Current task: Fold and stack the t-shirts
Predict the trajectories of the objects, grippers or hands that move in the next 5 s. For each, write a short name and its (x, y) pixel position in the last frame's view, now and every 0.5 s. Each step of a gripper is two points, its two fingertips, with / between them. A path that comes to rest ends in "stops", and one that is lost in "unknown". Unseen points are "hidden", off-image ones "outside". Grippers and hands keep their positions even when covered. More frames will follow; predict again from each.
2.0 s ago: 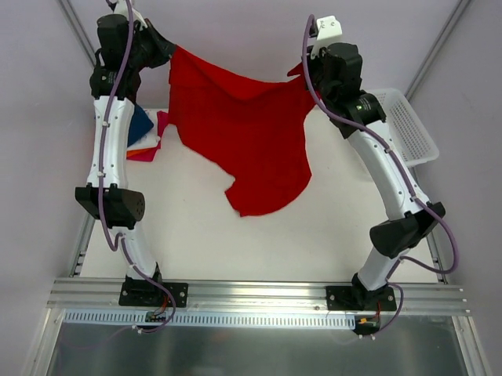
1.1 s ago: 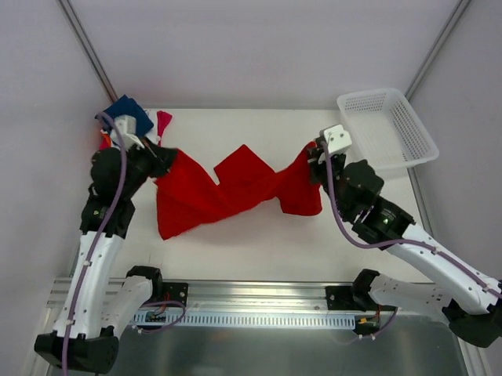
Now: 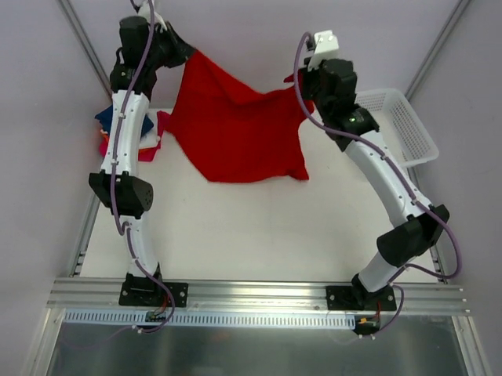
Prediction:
red t-shirt: (235, 128) (243, 110) (259, 183) (260, 185) (260, 185) (260, 185) (259, 185) (256, 188) (253, 192) (254, 192) (260, 190)
robot's left gripper: (193, 48)/(193, 48) (168, 52)/(168, 52) (185, 202)/(206, 193) (184, 189)/(205, 178) (200, 186)/(221, 175) (207, 204)/(228, 196) (206, 211)/(228, 202) (210, 209)/(232, 202) (201, 241)/(224, 233) (189, 257)/(213, 247) (185, 263)/(209, 253)
robot's right gripper: (305, 74)/(305, 74) (310, 83)/(310, 83) (297, 184)/(311, 179) (290, 167)/(306, 163) (285, 161)/(297, 160) (281, 146)/(292, 146) (276, 150)/(287, 150) (277, 146)/(288, 146) (275, 144)/(285, 145) (278, 143)/(290, 147) (303, 135)/(314, 141)

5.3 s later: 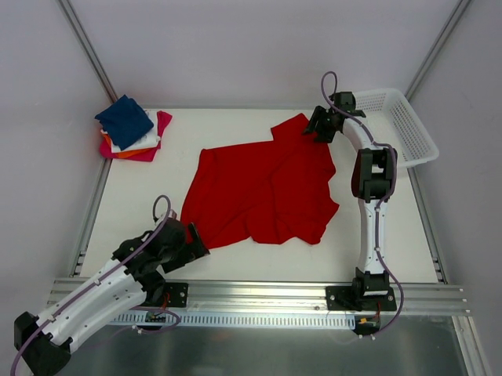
red t-shirt: (263, 189) (263, 189) (263, 189) (263, 189) (263, 189) (263, 189) (263, 189) (263, 189) (259, 188) (255, 187) (253, 186)
robot's left gripper: (184, 262)/(208, 251) (188, 188)/(217, 180) (191, 168)/(213, 163) (211, 154)/(226, 152) (207, 148)/(221, 146) (208, 150)/(222, 148) (212, 153)/(213, 153) (209, 152)/(210, 152) (188, 142)/(188, 142) (169, 152)/(170, 152) (151, 155)/(174, 147)
robot's right gripper: (304, 134)/(315, 140) (298, 137)/(310, 142) (290, 138)/(303, 142) (291, 140)/(303, 144) (292, 142)/(304, 146) (292, 140)/(304, 143) (293, 139)/(305, 142) (293, 138)/(305, 141) (292, 139)/(304, 142) (292, 141)/(304, 144) (293, 146)/(304, 150)

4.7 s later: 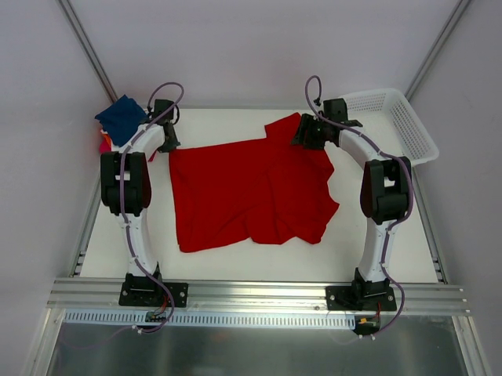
robot's left gripper: (168, 150)/(169, 150) (151, 157)/(174, 149) (179, 166)/(204, 158) (190, 199)/(215, 193) (199, 185)/(223, 179) (193, 167)/(215, 158) (194, 172)/(217, 163) (189, 201)/(214, 193) (173, 212)/(199, 202) (161, 220)/(188, 212) (161, 213)/(185, 199)
robot's right gripper: (292, 143)/(303, 147) (295, 148)/(307, 151) (304, 164)/(317, 167) (303, 191)/(316, 193) (303, 191)/(317, 194) (303, 192)/(317, 194) (298, 194)/(312, 195) (294, 202)/(308, 202) (297, 206)/(307, 207) stops

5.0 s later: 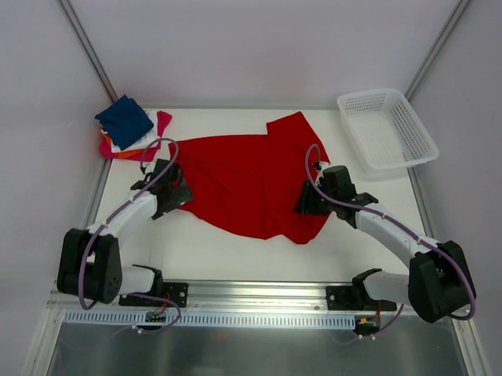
robot's left gripper: (162, 212)/(186, 199) (157, 219)/(175, 201) (166, 208)/(174, 197) (167, 211)/(172, 205) (166, 213)/(170, 207) (166, 213)/(169, 209) (166, 211)/(169, 207) (165, 203)/(168, 200) (167, 208)/(167, 208) (162, 213)/(163, 212) (163, 219)/(163, 218)

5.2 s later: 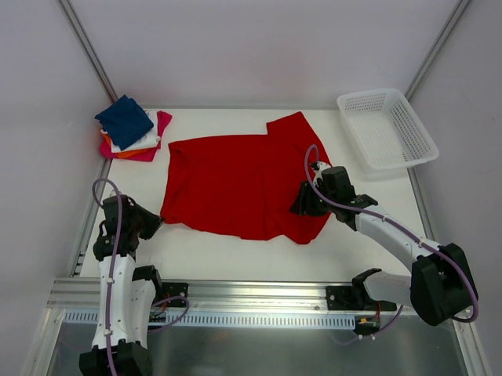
red t-shirt: (251, 183) (250, 183) (250, 183) (249, 182) (249, 181) (250, 184) (253, 190) (256, 196) stops
robot's left gripper: (162, 219)/(163, 218) (155, 232)/(169, 209) (154, 232)/(170, 209) (154, 232)/(170, 209) (154, 230)/(170, 208) (155, 230)/(171, 208) stops
robot's right gripper: (290, 209)/(299, 209) (291, 213)/(300, 213) (293, 218)/(301, 219) (291, 218)/(298, 219) (295, 218)/(295, 218) (309, 212)/(309, 212) (315, 225)/(315, 225) (314, 226)/(316, 226) (313, 228)/(317, 228) (314, 236)/(319, 237) (316, 236)/(316, 236)

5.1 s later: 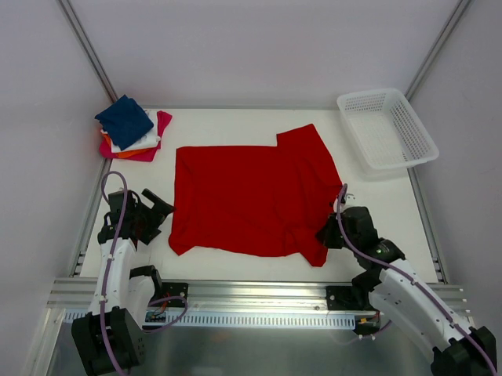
robot's left gripper: (159, 229)/(174, 208) (160, 230)/(174, 209) (160, 230)/(174, 208) (160, 230)/(174, 208) (161, 220)/(176, 199) (181, 186)/(201, 170) (189, 178)/(202, 175) (186, 179)/(195, 177) (187, 177)/(189, 177) (177, 178)/(178, 178) (160, 173)/(176, 173)
robot's right gripper: (316, 234)/(316, 234) (327, 225)/(327, 225) (330, 240)/(330, 240) (319, 268)/(326, 264) (312, 245)/(319, 242) (283, 199)/(290, 200) (274, 195)/(279, 195) (273, 192)/(277, 193) (272, 192)/(276, 192) stops

